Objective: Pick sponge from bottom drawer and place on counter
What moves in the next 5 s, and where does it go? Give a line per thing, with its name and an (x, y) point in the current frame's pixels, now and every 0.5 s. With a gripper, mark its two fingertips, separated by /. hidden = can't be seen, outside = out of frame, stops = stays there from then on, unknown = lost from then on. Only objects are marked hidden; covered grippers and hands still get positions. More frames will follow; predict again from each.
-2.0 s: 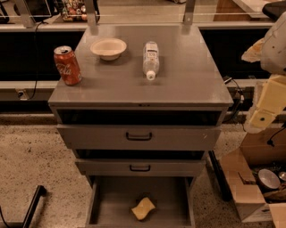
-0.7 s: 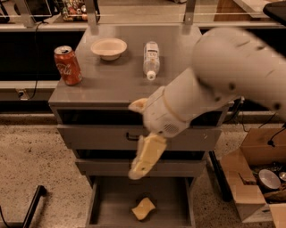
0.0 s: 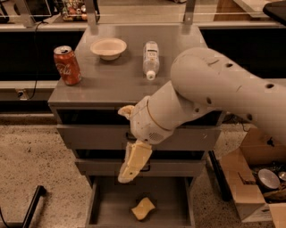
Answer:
robot gripper: (119, 112)/(122, 180) (131, 148)/(131, 213) (150, 169)/(146, 226) (149, 172)/(147, 226) (151, 175)/(151, 226) (155, 179)/(156, 226) (159, 182)/(161, 226) (151, 184)/(155, 226) (149, 185)/(152, 226) (150, 186)/(151, 226) (151, 187)/(150, 226)

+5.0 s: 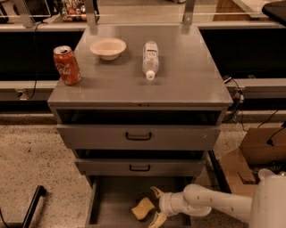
robot gripper: (151, 187)/(150, 226) (153, 187)/(149, 223) (148, 191)/(147, 212) (148, 190)/(146, 213) (148, 191)/(147, 214) (147, 195)/(146, 213) (147, 195)/(146, 212) (147, 195)/(145, 212) (146, 194)/(145, 212) (147, 196)/(146, 215) (149, 197)/(148, 217)

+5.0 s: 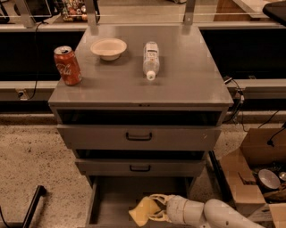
yellow sponge: (144, 211) (148, 205) (150, 204) (156, 198) (162, 189) (168, 168) (173, 147) (185, 125) (187, 115) (177, 103) (160, 85)
robot gripper: (149, 197)/(148, 217) (153, 190)/(152, 210) (153, 188)/(153, 208) (159, 181)/(160, 203) (165, 171)/(166, 194) (169, 148)/(172, 172) (172, 126)/(179, 149) (185, 104)/(191, 127) (188, 93)/(194, 116) (180, 82)/(183, 104) (167, 67)/(166, 86)

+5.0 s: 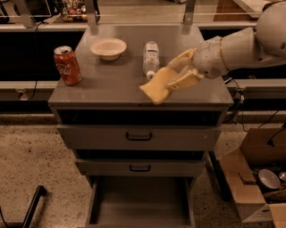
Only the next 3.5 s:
yellow sponge: (160, 85) (163, 76) (171, 72) (180, 72) (185, 74) (188, 76) (190, 81) (190, 81)
robot gripper: (167, 67)/(166, 86) (170, 61)/(167, 76) (177, 61)/(173, 71) (185, 62)/(181, 70) (189, 65)/(185, 72) (190, 69)/(187, 74) (186, 73)/(181, 79) (181, 78)/(184, 83)

